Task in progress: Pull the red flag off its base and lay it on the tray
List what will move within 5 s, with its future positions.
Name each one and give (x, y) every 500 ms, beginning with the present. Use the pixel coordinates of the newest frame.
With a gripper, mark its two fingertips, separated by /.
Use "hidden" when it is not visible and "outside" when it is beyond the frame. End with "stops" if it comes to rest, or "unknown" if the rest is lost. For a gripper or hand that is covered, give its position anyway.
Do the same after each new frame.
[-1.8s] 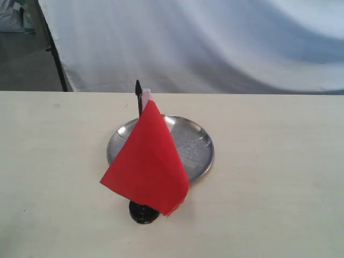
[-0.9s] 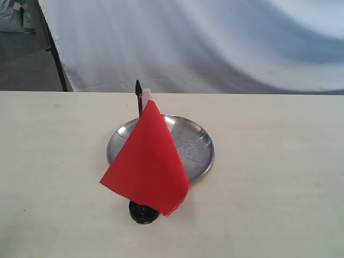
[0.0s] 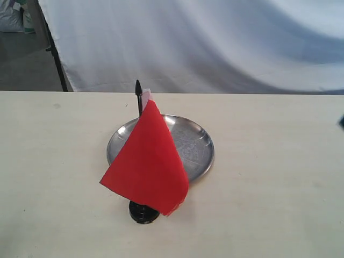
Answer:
red flag on black pole: (146, 157) (146, 157) (146, 157) (146, 157) (146, 154) (143, 148) (143, 116) (149, 53) (192, 94) (170, 139) (167, 149)
robot's right gripper: outside (160, 156)/(160, 156) (155, 204)/(155, 204) (147, 196)/(147, 196) (130, 201)/(157, 181) (129, 175)/(156, 158) (138, 175)/(140, 173) (131, 74)/(135, 73) (156, 119)/(158, 119) (136, 136)/(156, 141) (92, 110)/(105, 111)

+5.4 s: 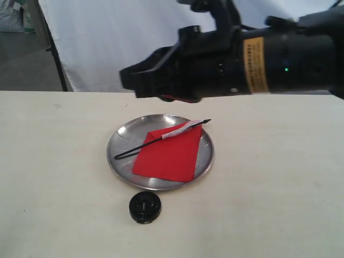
robot's right gripper: (131, 77)/(131, 77) (289, 109)/(289, 109) outside outside outside outside outside outside outside outside outside

